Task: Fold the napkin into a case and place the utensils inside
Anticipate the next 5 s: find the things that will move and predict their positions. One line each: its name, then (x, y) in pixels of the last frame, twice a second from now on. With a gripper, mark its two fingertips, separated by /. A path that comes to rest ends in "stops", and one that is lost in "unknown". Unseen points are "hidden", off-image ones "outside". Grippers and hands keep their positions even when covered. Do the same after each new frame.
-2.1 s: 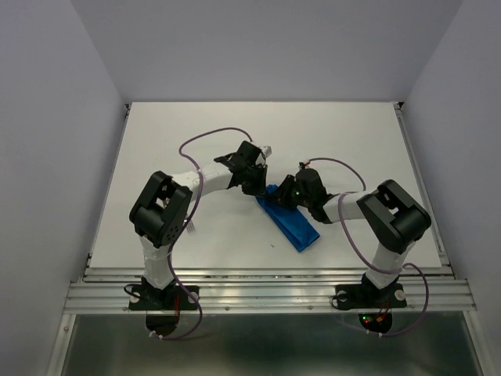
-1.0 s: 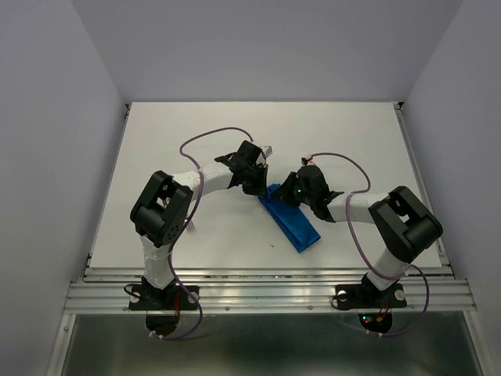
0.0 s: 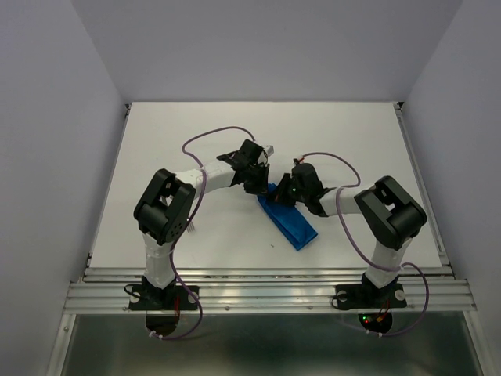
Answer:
robot's right gripper: (265, 198)/(265, 198) (263, 200)/(263, 200) (267, 197)/(269, 198) (274, 193)/(275, 194) (276, 198)/(276, 198) (271, 196)/(271, 196) (265, 197)/(265, 197) (262, 192)/(262, 192) (263, 192)/(263, 192) (264, 192)/(264, 192) (267, 195)/(267, 195)

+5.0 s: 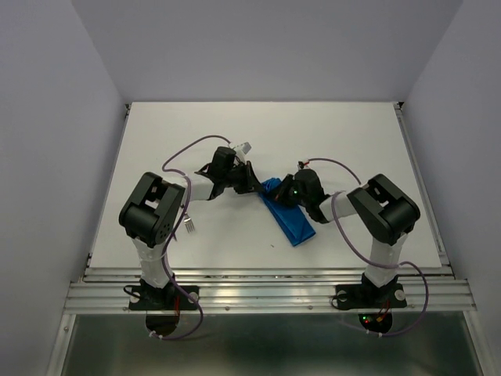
robot's right gripper: (267, 195)/(267, 195) (275, 198)/(275, 198) (275, 193)/(278, 194) (272, 187)/(277, 189) (270, 182)/(276, 185) (268, 183)/(276, 187) (266, 186)/(274, 190) (267, 187)/(271, 189) (269, 188)/(269, 188) (269, 193)/(269, 193) (271, 195)/(271, 195)

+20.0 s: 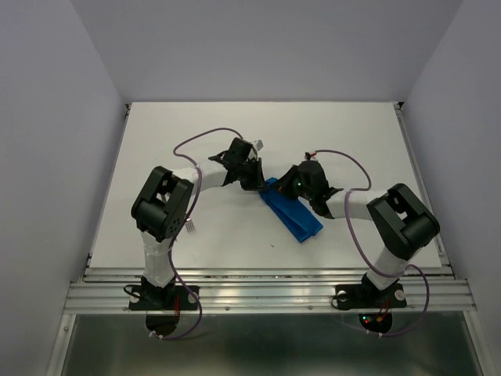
robot's left gripper: (268, 190)/(268, 190) (267, 191)/(267, 191) (268, 190)/(268, 190) (265, 188)/(265, 188) (265, 187)/(267, 187) (265, 186)/(268, 185) (262, 185)/(262, 185) (259, 184)/(264, 183) (257, 185)/(257, 185) (261, 192)/(261, 192) (264, 189)/(264, 189)
robot's right gripper: (270, 185)/(270, 185) (274, 190)/(274, 190) (266, 194)/(266, 194) stops

